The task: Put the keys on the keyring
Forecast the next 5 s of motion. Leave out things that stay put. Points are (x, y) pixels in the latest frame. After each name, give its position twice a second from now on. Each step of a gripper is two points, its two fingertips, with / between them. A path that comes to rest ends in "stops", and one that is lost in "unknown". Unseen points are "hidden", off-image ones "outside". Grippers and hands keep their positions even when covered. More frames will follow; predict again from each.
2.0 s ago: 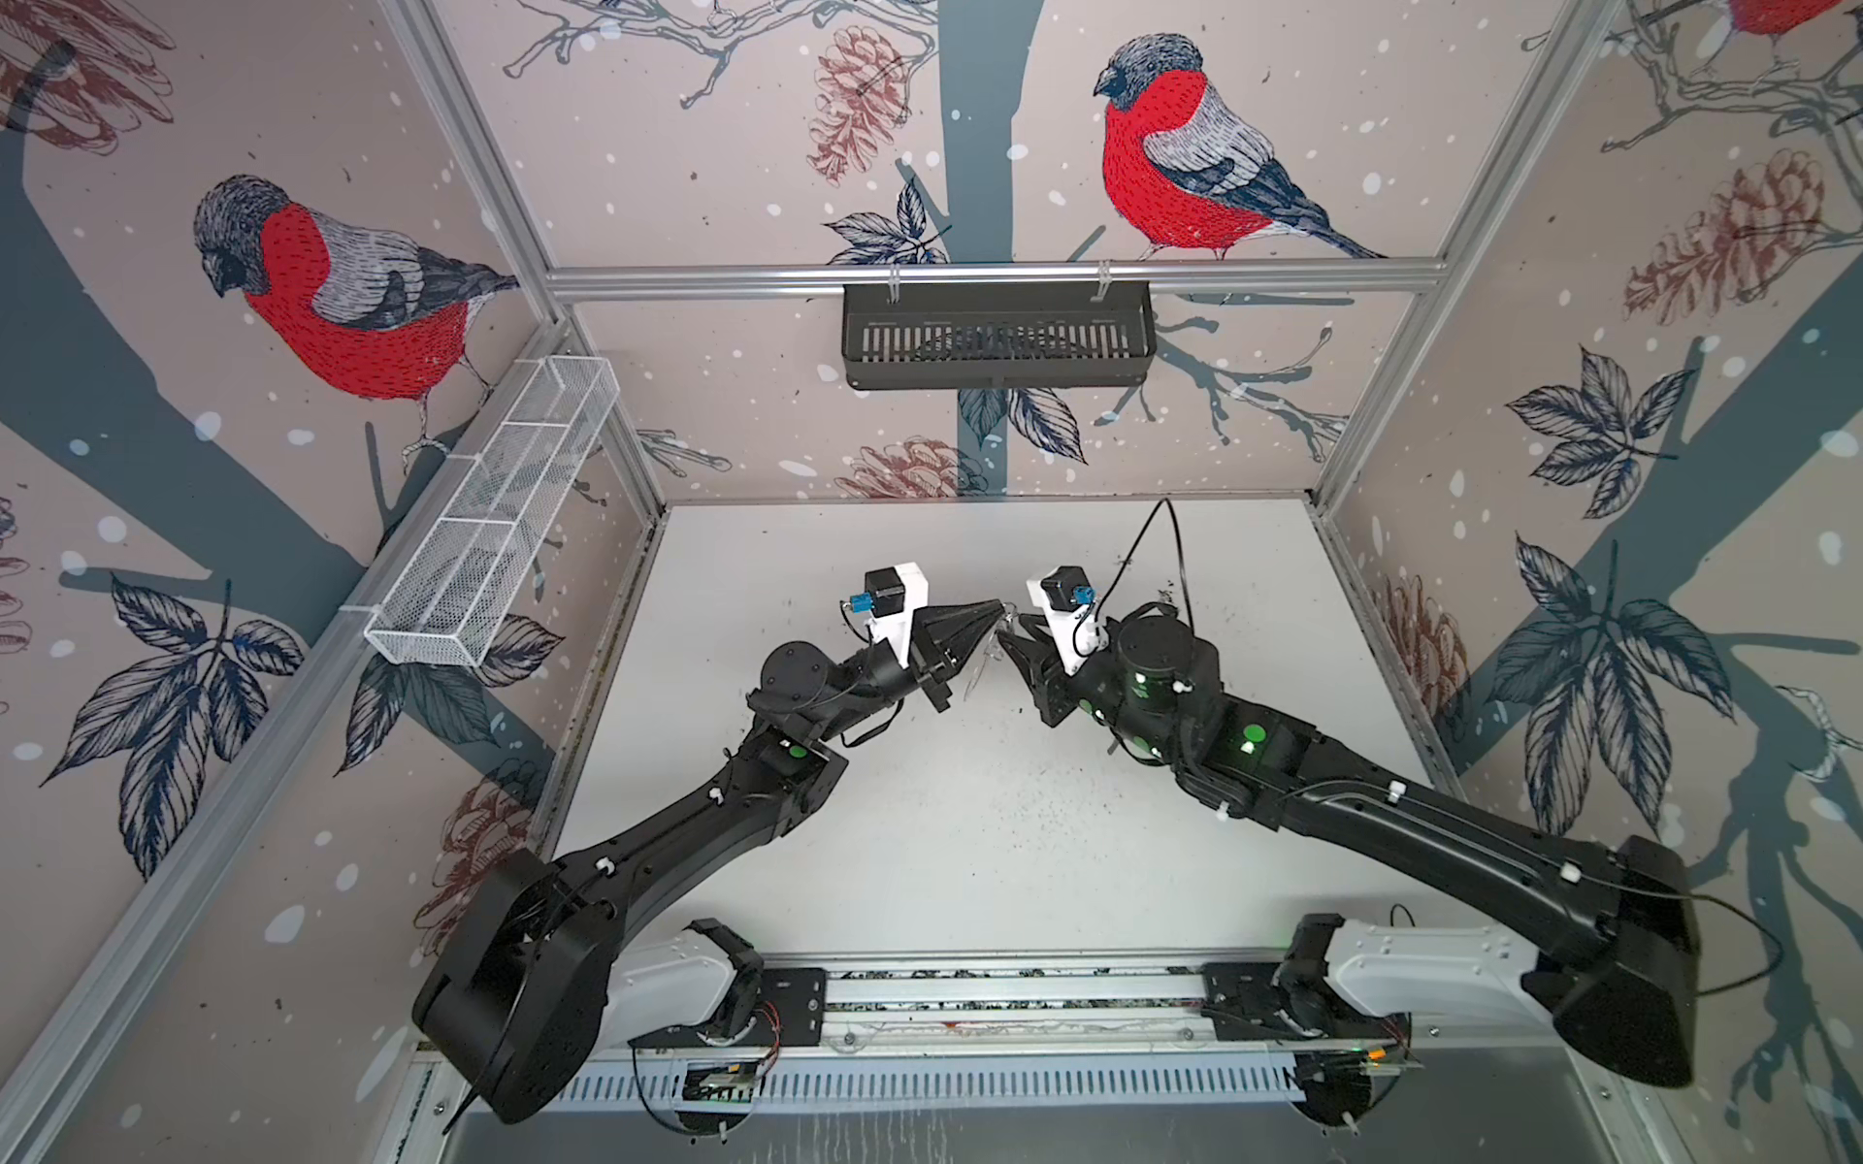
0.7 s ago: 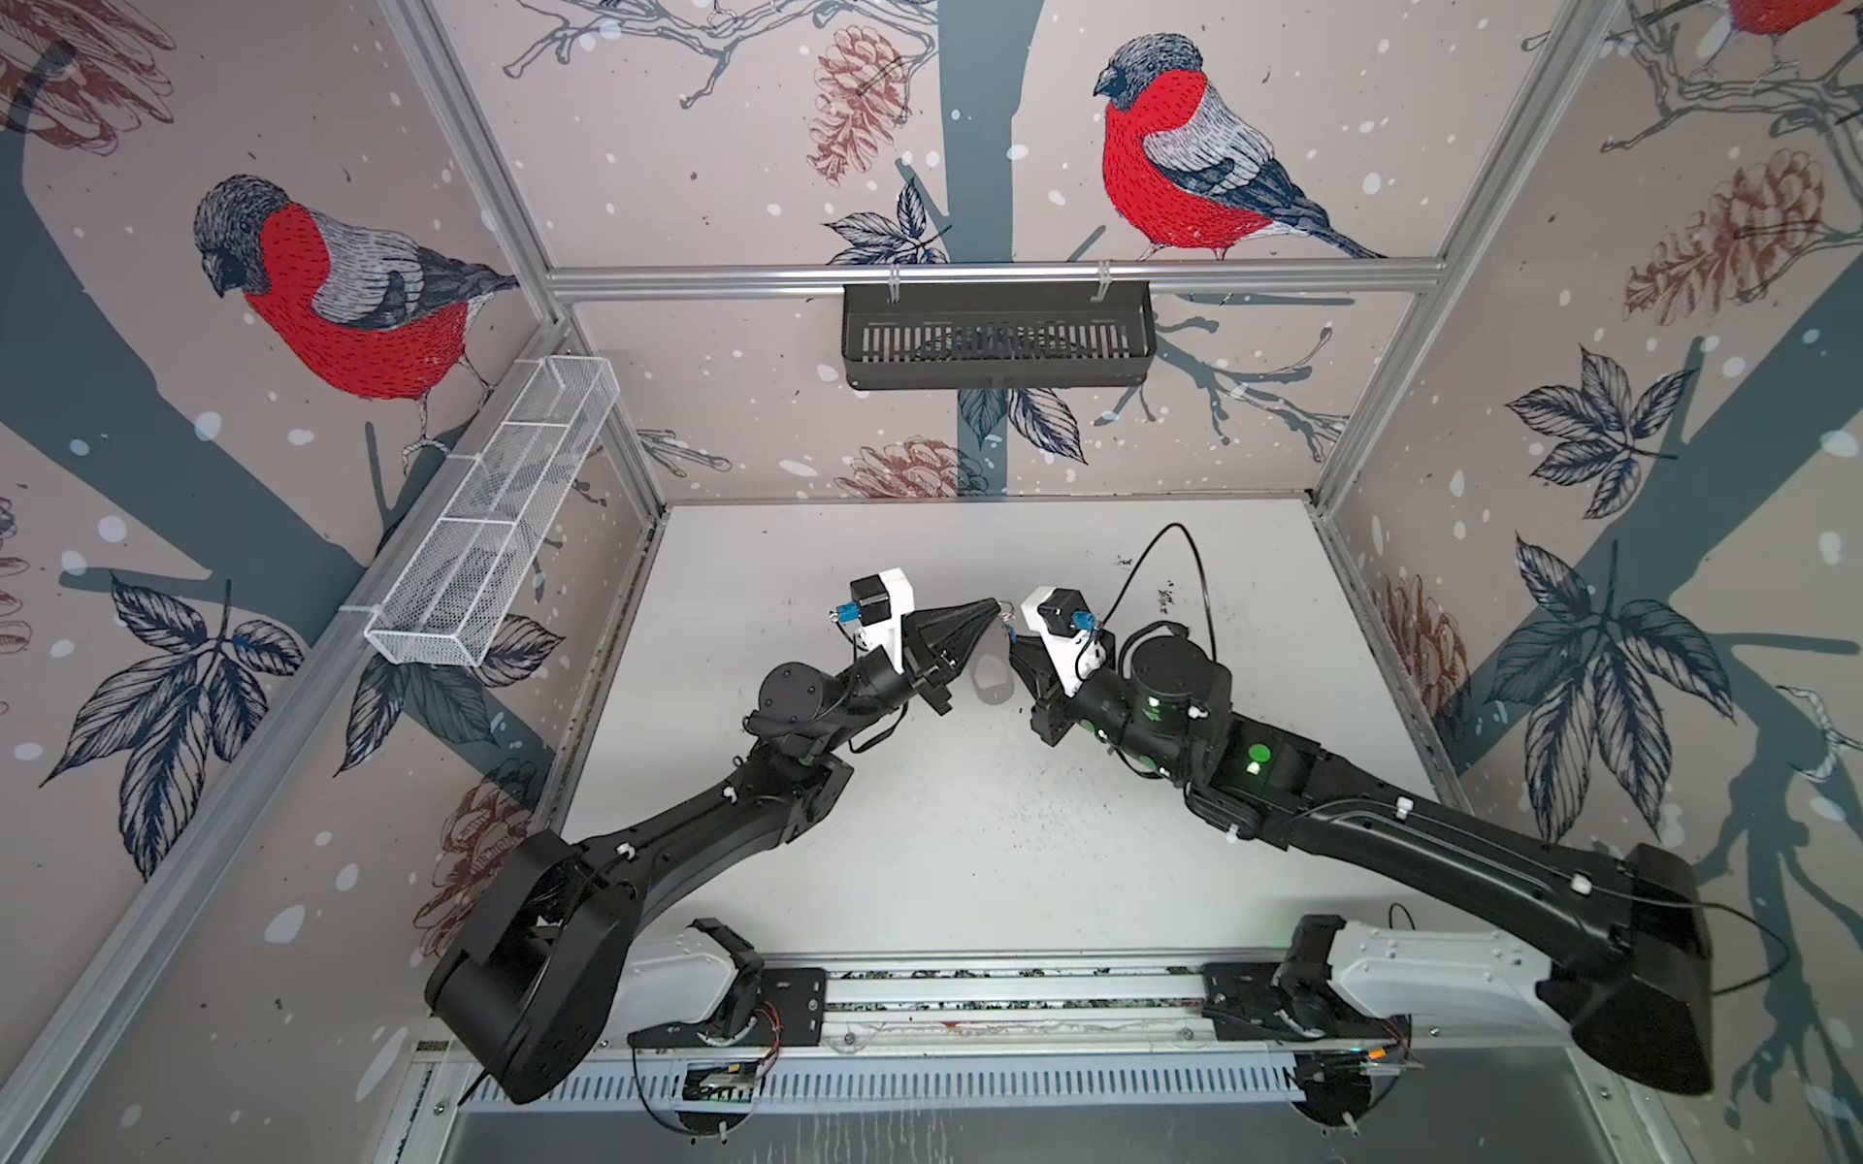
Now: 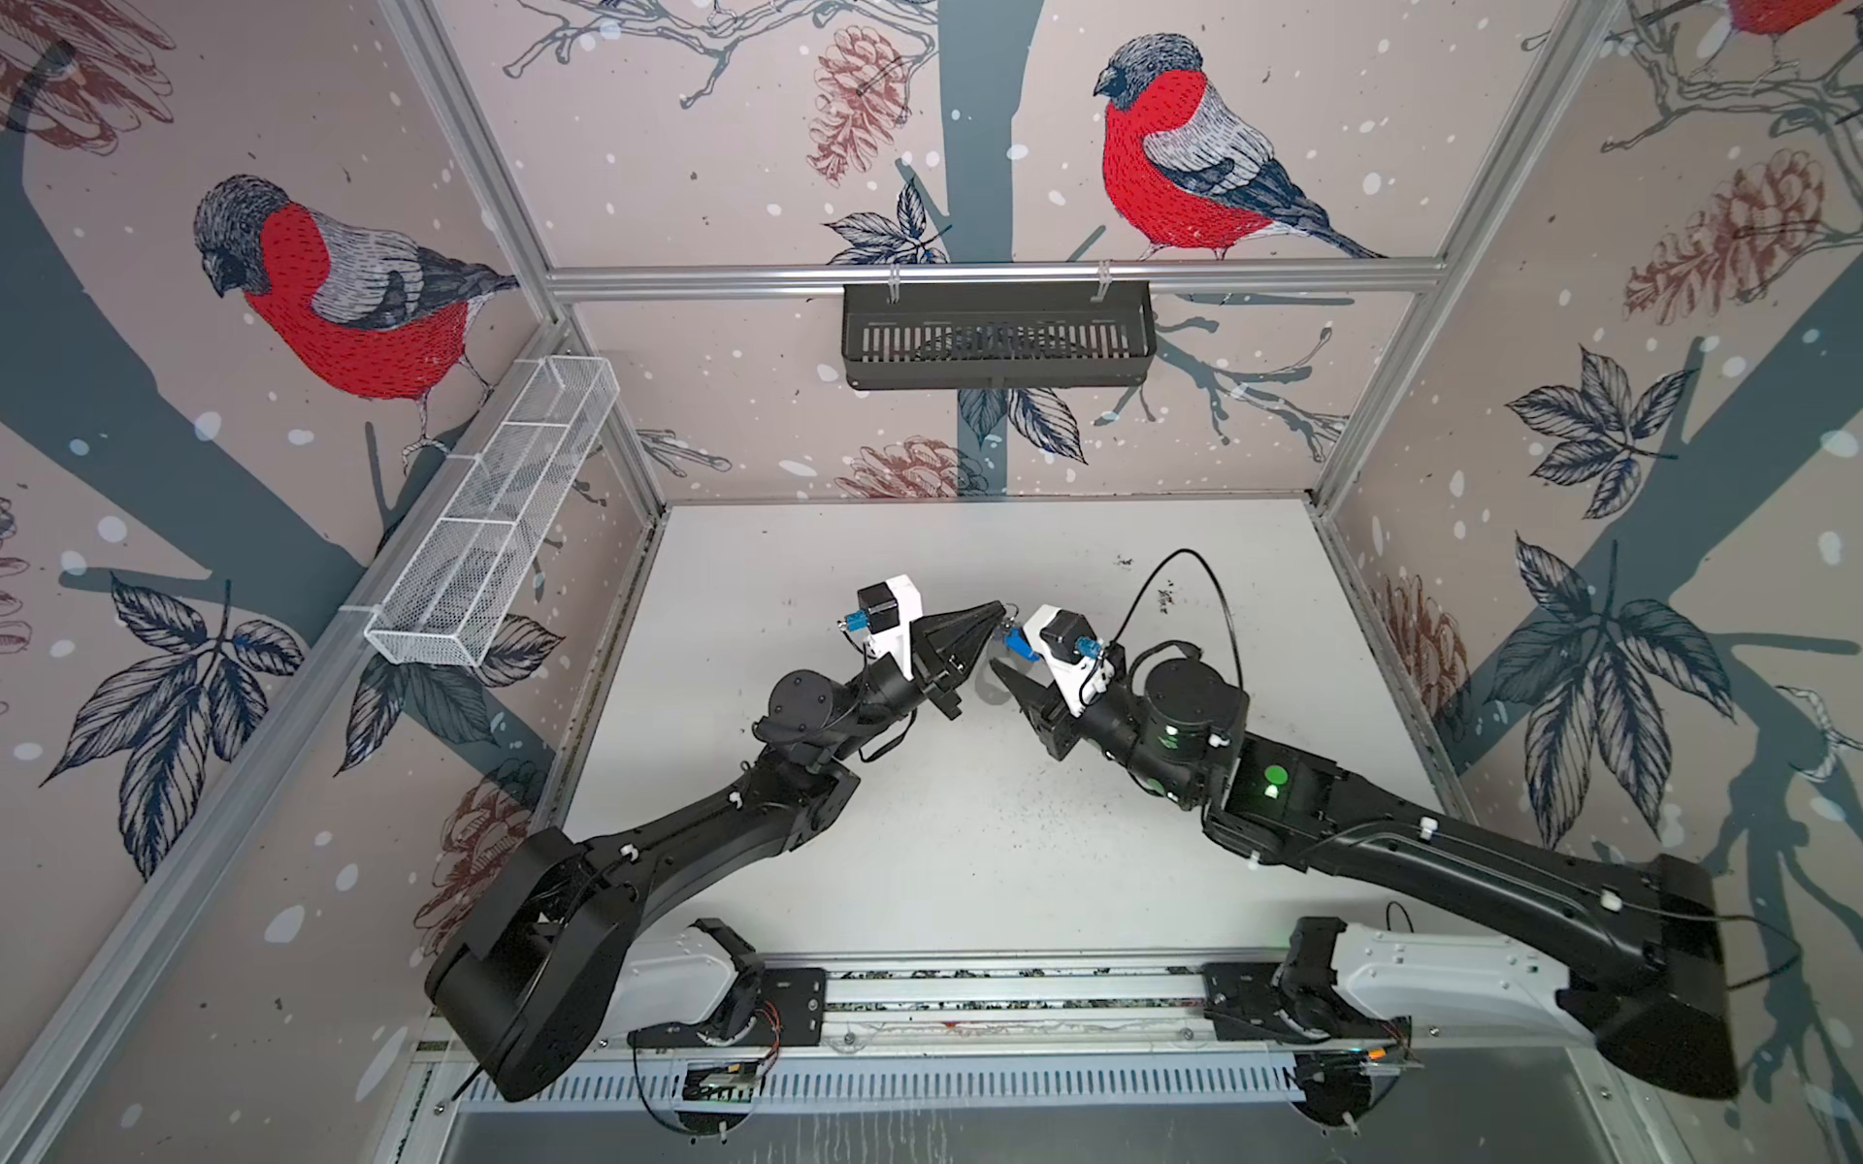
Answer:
flat metal keyring: (996, 661) (1020, 651) (1031, 656) (1026, 677) (1019, 684) (1028, 688) (1050, 693) (1031, 692) (1034, 688) (1041, 659) (1048, 634)
key with blue tag: (1016, 643) (1029, 632) (1036, 626) hidden (1039, 687) (1045, 685) (1056, 687) (1051, 692) (1051, 682) (1059, 655) (1072, 624)
robot's left gripper: (1001, 606)/(1001, 607) (1006, 608)/(1007, 608) (1014, 609)/(1014, 609) (1029, 622)/(1030, 622) (1039, 637)/(1039, 637) (1043, 645)/(1043, 646) (1044, 647)/(1044, 648) (1044, 650)/(1044, 650) (1032, 621)/(1040, 643) (984, 604)/(1004, 635) (962, 632)/(987, 663)
robot's right gripper: (994, 661)/(1020, 634) (1078, 618)/(1113, 596) (1074, 603)/(1103, 586) (1058, 622)/(1070, 610) (1047, 644)/(1056, 631) (1047, 653)/(1051, 646) (1049, 655)/(1050, 654) (1044, 661)/(1045, 660) (1053, 655)/(1054, 654) (1065, 629)/(1065, 628) (1076, 585)/(1077, 584)

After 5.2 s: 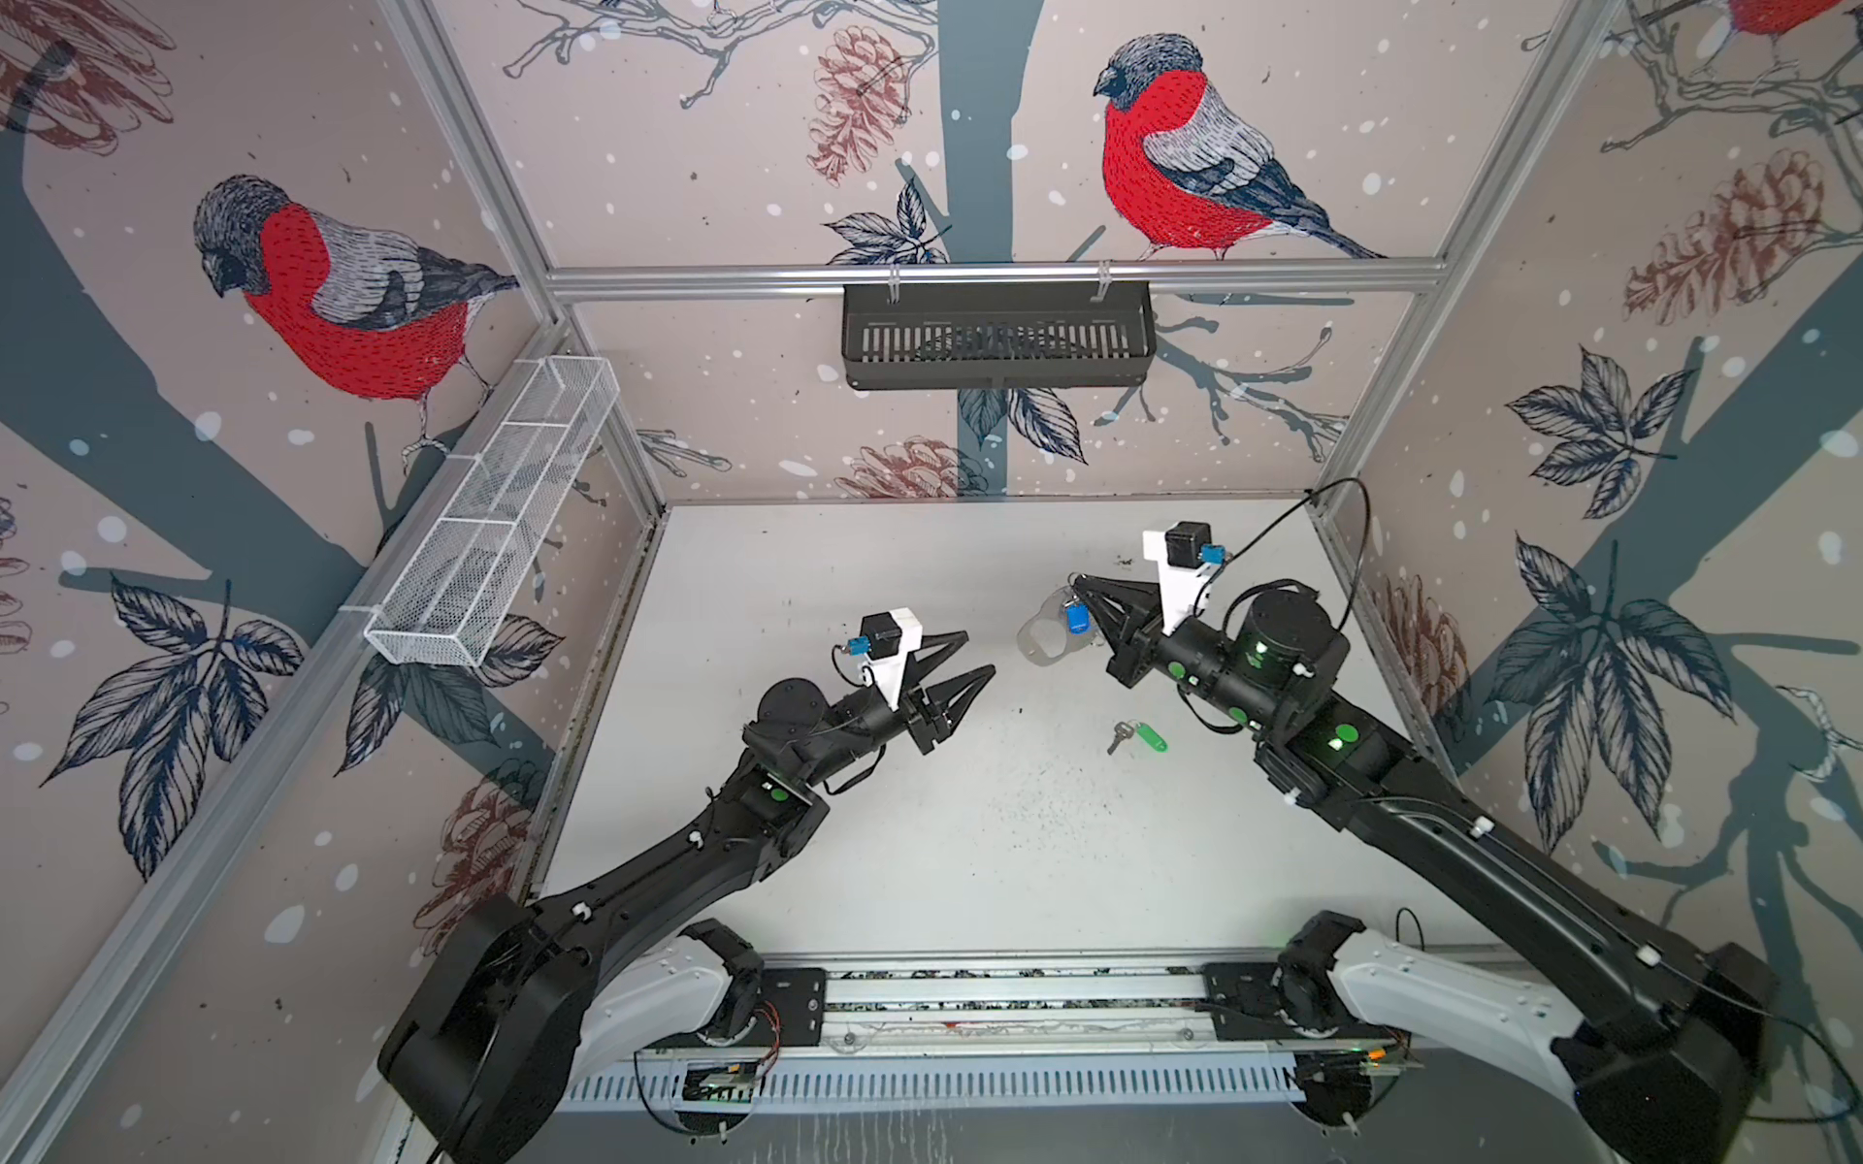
flat metal keyring: (1051, 626) (1054, 622) (1054, 618) (1054, 617) (1045, 614) (1023, 607) (1007, 589) stops
key with blue tag: (1077, 614) (1074, 611) (1071, 613) (1068, 614) (1062, 615) (1045, 619) (1007, 617) (985, 629) stops
robot's left gripper: (968, 637)/(992, 668) (1006, 629)/(1030, 660) (1028, 617)/(1049, 644) (1038, 627)/(1041, 631) (1027, 631)/(1028, 631) (1010, 624)/(1010, 625) (988, 612)/(988, 612) (968, 617)/(969, 618) stops
robot's right gripper: (1077, 582)/(1078, 582) (1078, 578)/(1079, 577) (1074, 582)/(1075, 581) (1074, 582)/(1075, 581) (1075, 584)/(1076, 583) (1049, 589)/(1050, 589) (1031, 612)/(1045, 588) (1081, 586)/(1106, 564) (1059, 608)/(1084, 578) (1032, 609)/(1051, 584) (1043, 587)/(1057, 574)

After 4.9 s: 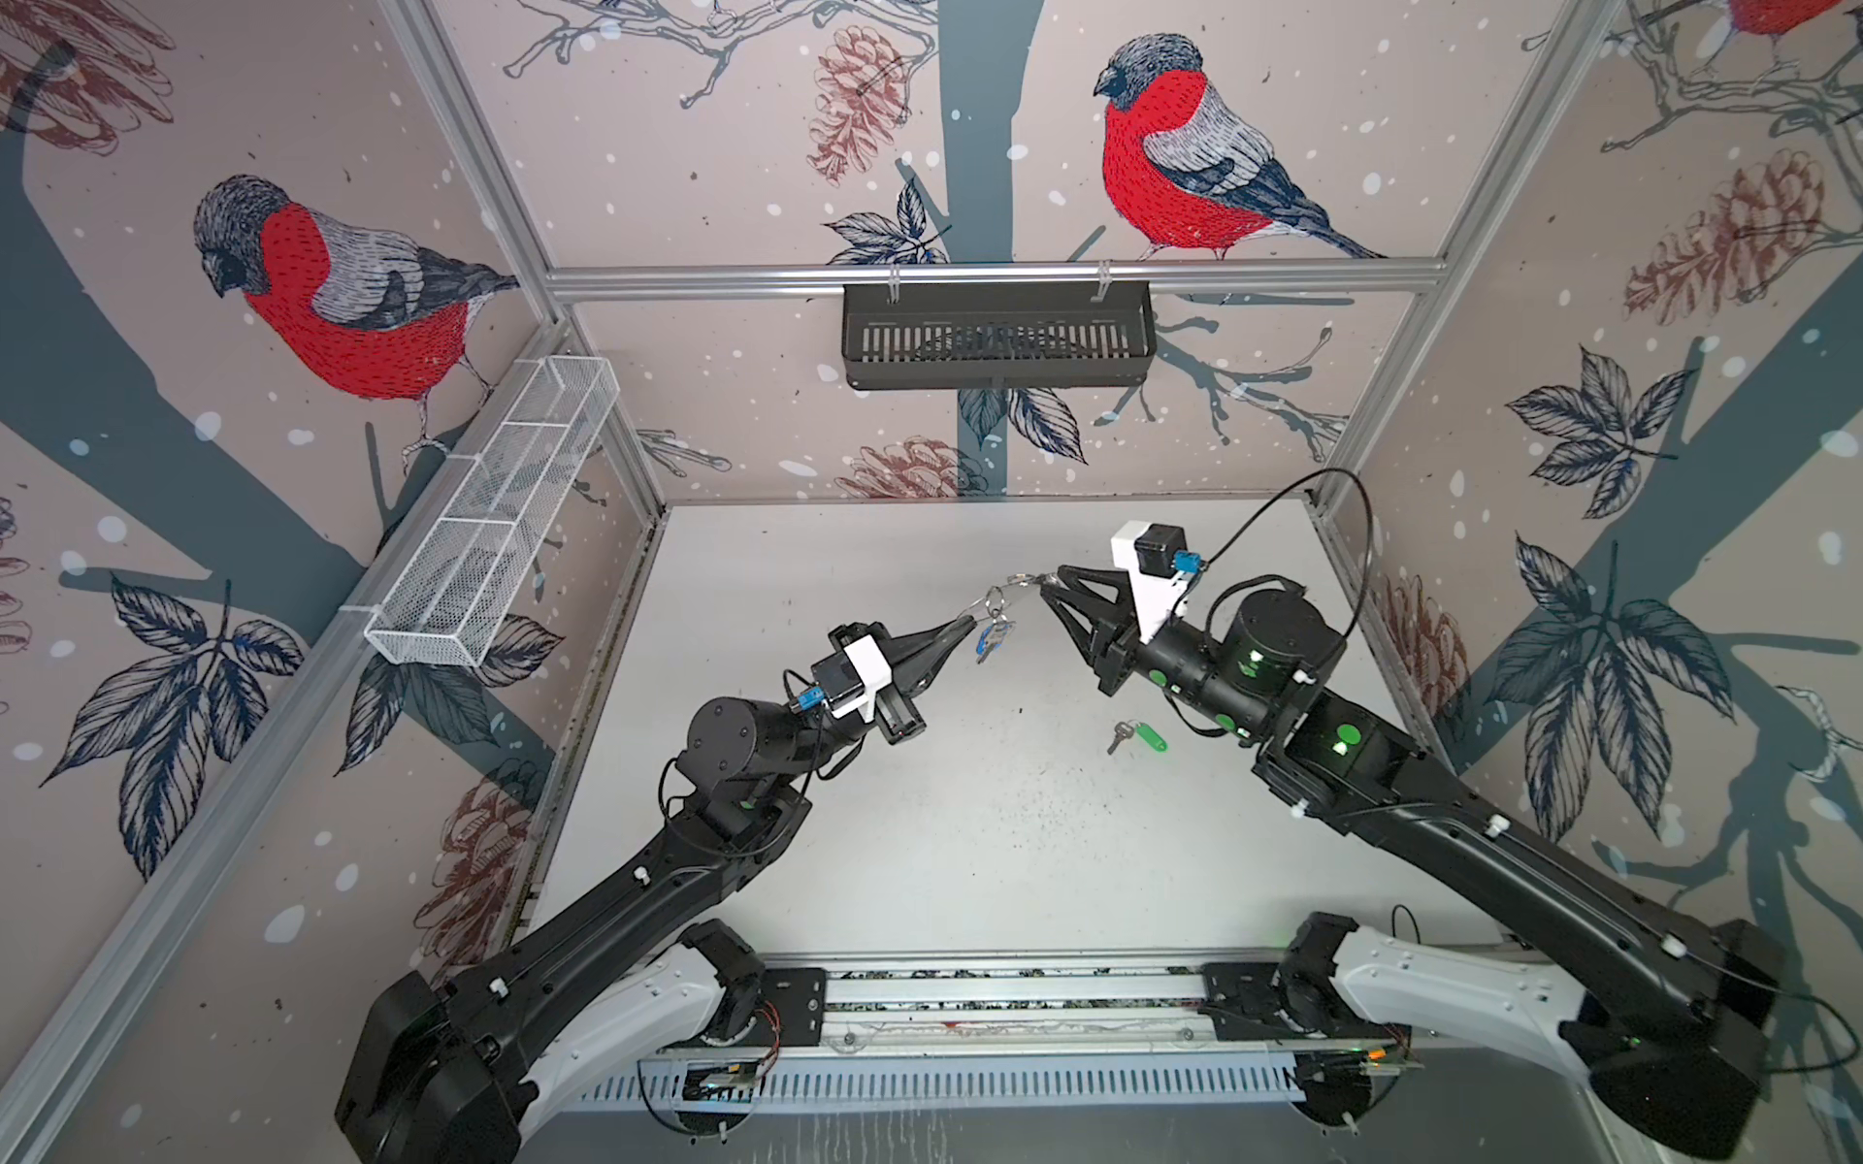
flat metal keyring: (1007, 594) (998, 594) (998, 594) (1001, 591) (1006, 586) (1010, 585) (1020, 590) (1027, 607) (1054, 640) (1019, 669) (1033, 681)
key with blue tag: (990, 637) (990, 640) (983, 637) (986, 623) (994, 598) (1008, 586) (1018, 580) (1012, 586) (1025, 582) (1010, 704) (1059, 736)
robot's left gripper: (972, 621)/(973, 621) (969, 621)/(969, 622) (965, 622)/(966, 623) (962, 617)/(963, 618) (974, 598)/(974, 599) (976, 586)/(977, 587) (987, 577)/(990, 579) (932, 543)/(955, 552) (915, 547)/(940, 556) (929, 560)/(952, 573) (964, 583)/(981, 608)
robot's right gripper: (1044, 587)/(1059, 573) (1039, 586)/(1047, 579) (1037, 585)/(1038, 584) (1049, 595)/(1050, 594) (1068, 608)/(1069, 607) (1074, 632)/(1074, 631) (1081, 659)/(1082, 657) (1072, 666)/(1072, 665) (1065, 657)/(1066, 657) (1065, 638)/(1065, 637) (1073, 629)/(1074, 628)

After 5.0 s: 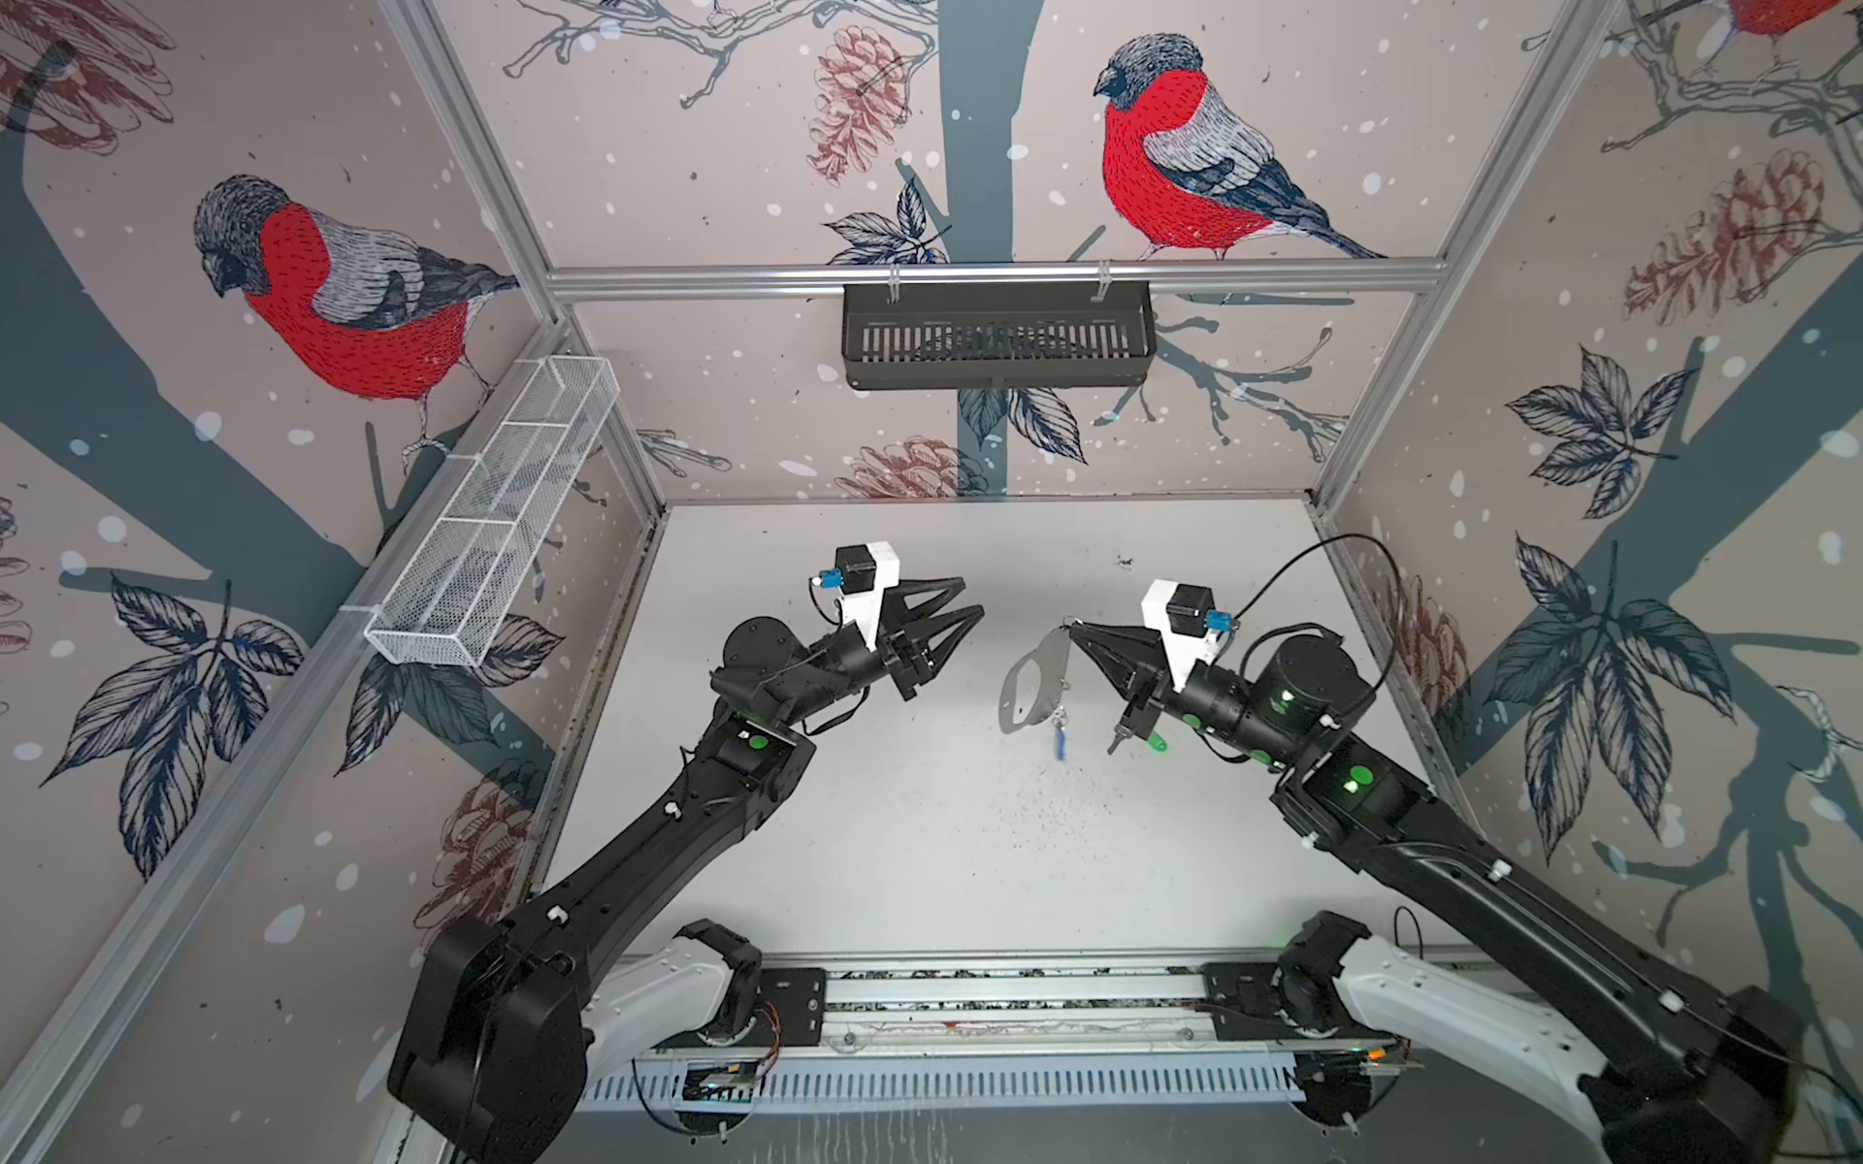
flat metal keyring: (1033, 681) (1058, 688) (1031, 704) (1033, 704) (1034, 701) (1036, 700) (1032, 693) (1025, 683) (1020, 674) (1000, 672) (988, 677)
key with blue tag: (1059, 736) (1051, 705) (998, 719) (1014, 715) (1038, 700) (1019, 702) (1016, 691) (1002, 684) (989, 698) hidden hidden
robot's left gripper: (964, 583)/(981, 608) (996, 604)/(1004, 637) (1030, 624)/(1033, 659) (1041, 632)/(1043, 654) (1045, 642)/(1045, 644) (1040, 641)/(1042, 656) (1041, 650)/(1042, 652) (1017, 622)/(1018, 623) (1009, 629)/(1010, 630) (991, 640)/(992, 641) (980, 635)/(980, 636)
robot's right gripper: (1073, 629)/(1074, 628) (1061, 645)/(1061, 644) (1048, 651)/(1048, 650) (1045, 655)/(1045, 654) (1044, 655)/(1044, 654) (1045, 658)/(1045, 657) (1043, 656)/(1043, 655) (1045, 659)/(1054, 620) (1069, 614)/(1098, 589) (1116, 663)/(1146, 661) (1132, 716)/(1159, 716)

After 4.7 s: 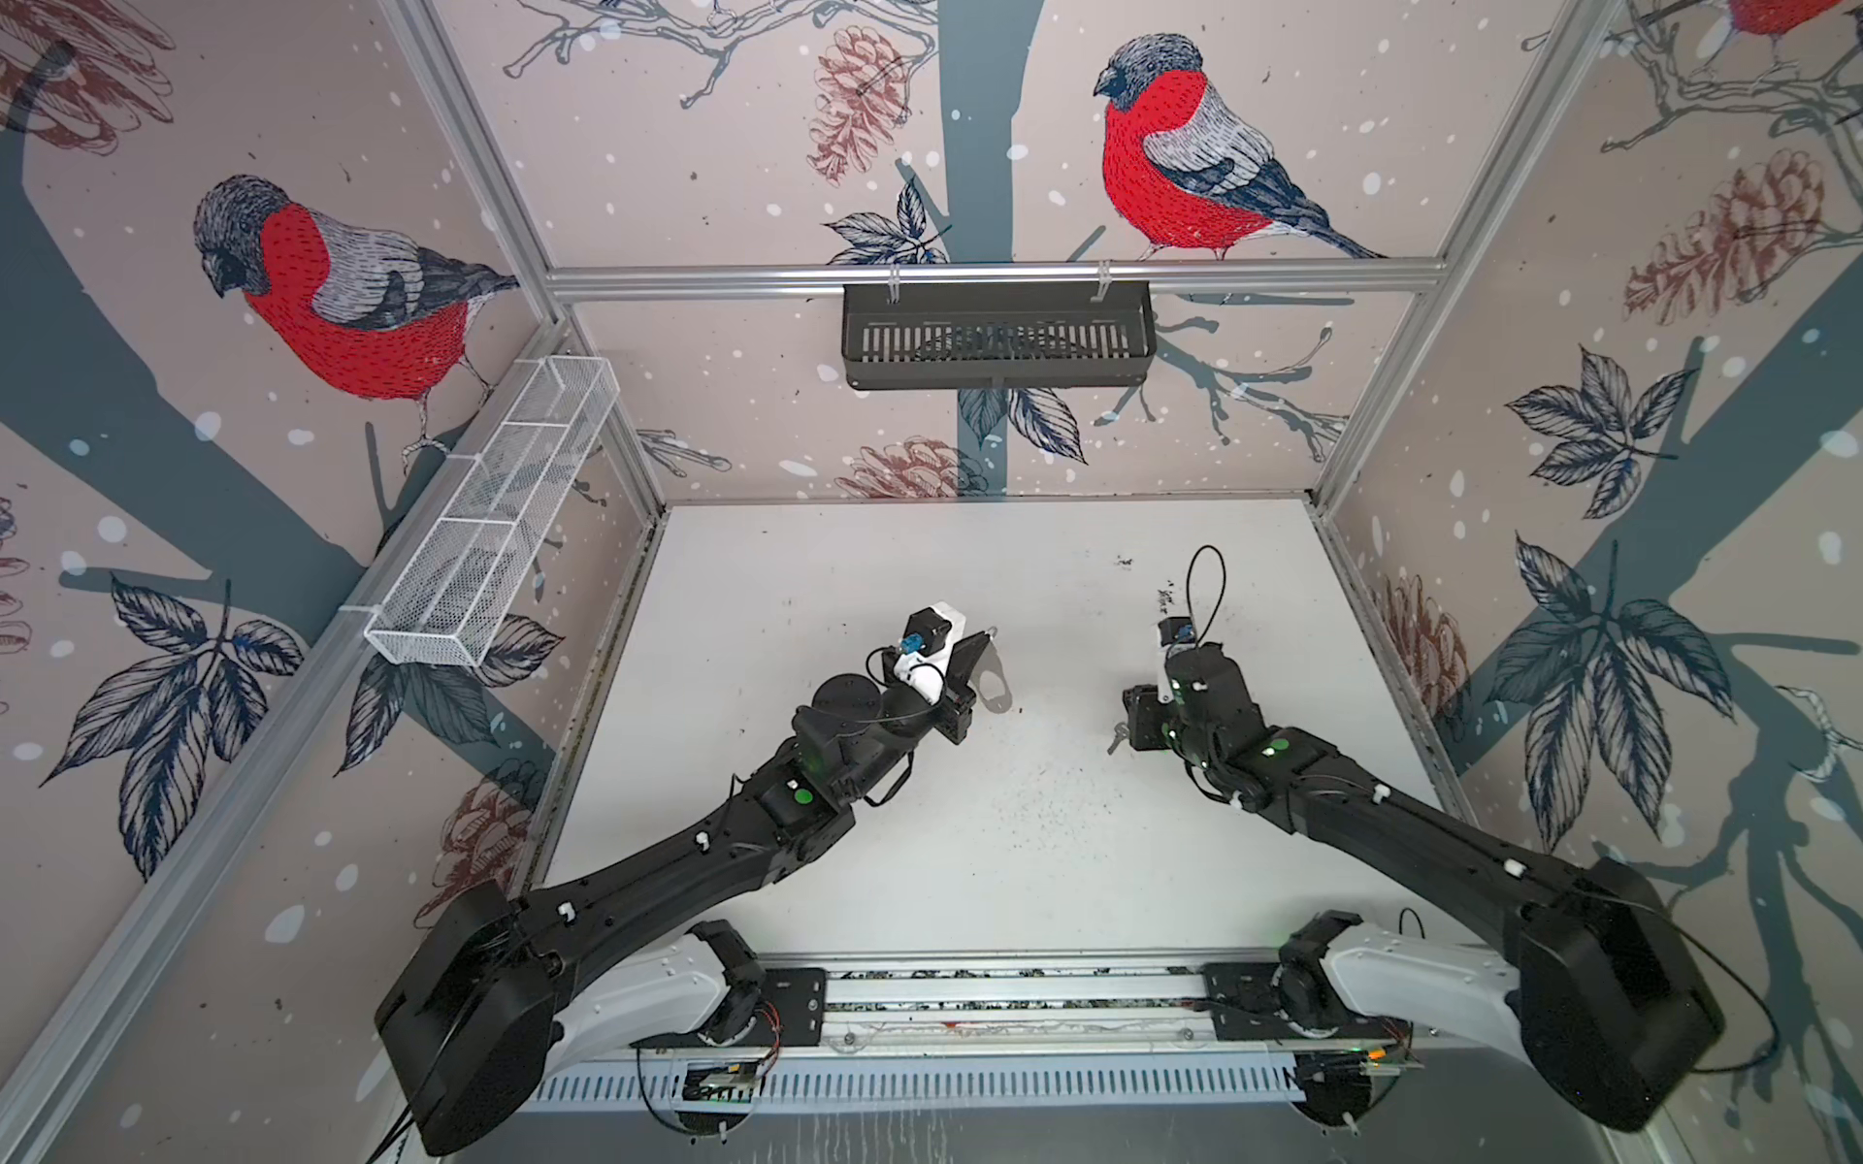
robot's right gripper: (1126, 695)/(1147, 695) (1127, 716)/(1154, 716) (1118, 724)/(1147, 725) (1099, 740)/(1117, 740) (1101, 723)/(1113, 723) (1095, 724)/(1108, 723) (1104, 724)/(1118, 722) (1109, 726)/(1121, 724) (1122, 721)/(1123, 721) (1126, 720)/(1127, 720) (1126, 706)/(1126, 706)

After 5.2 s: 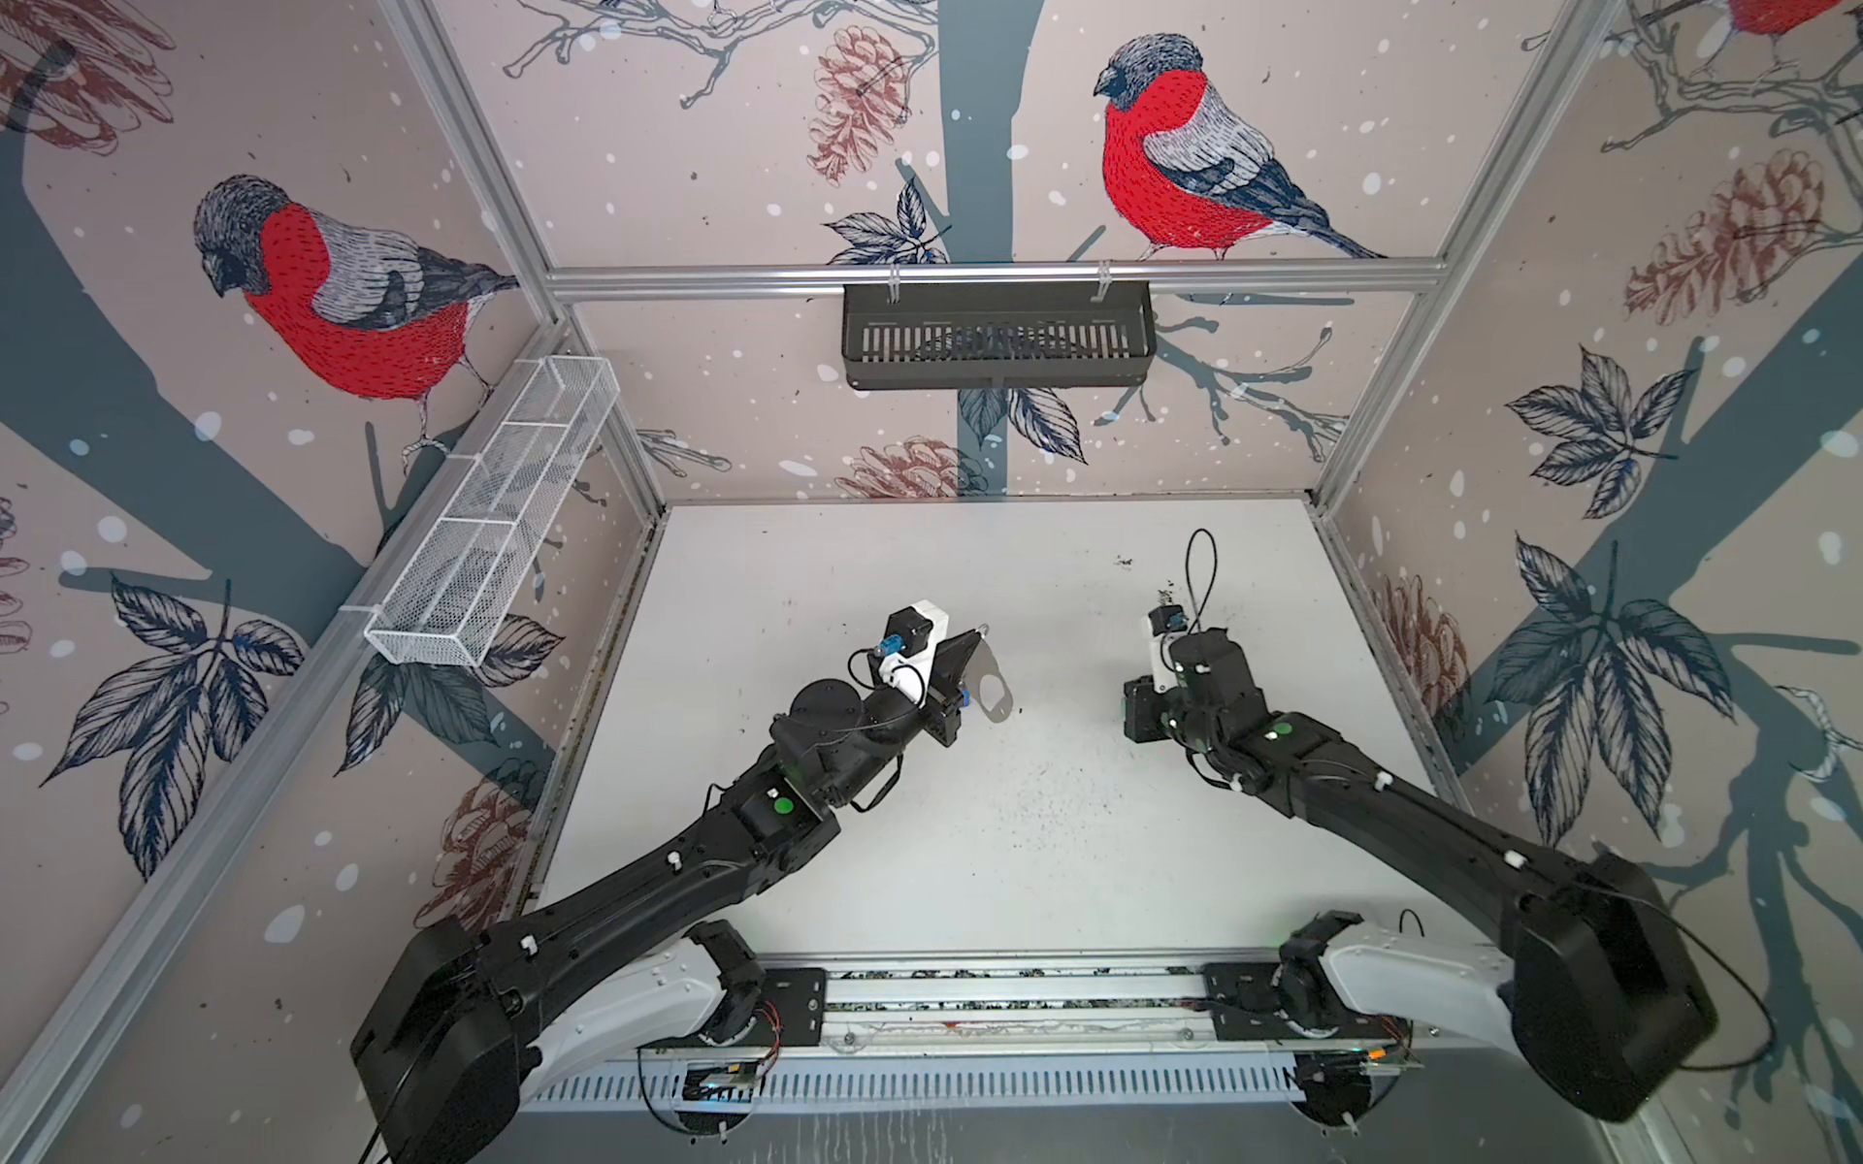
flat metal keyring: (987, 678) (998, 669) (998, 672) (998, 675) (998, 673) (996, 678) (996, 678) (998, 678) (1011, 668) (1029, 661) (1068, 672)
key with green tag: hidden (1106, 733) (1106, 733) (1106, 733) (1106, 733) (1103, 733) (1101, 732) (1102, 718) hidden (1118, 646) (1092, 649)
robot's left gripper: (977, 635)/(978, 635) (989, 625)/(990, 625) (991, 627)/(991, 627) (990, 629)/(991, 630) (988, 633)/(989, 633) (986, 635)/(986, 635) (985, 635)/(986, 635) (985, 636)/(986, 637) (999, 625)/(1000, 625) (1020, 615)/(1021, 615) (1064, 627)/(1064, 628)
robot's right gripper: (1128, 688)/(1129, 688) (1124, 665)/(1124, 665) (1119, 721)/(1142, 721) (1111, 726)/(1131, 729) (1108, 720)/(1120, 722) (1107, 723)/(1116, 724) (1101, 722)/(1107, 722) (1102, 715)/(1103, 715) (1120, 664)/(1120, 664) (1122, 626)/(1123, 626) (1092, 628)/(1093, 627)

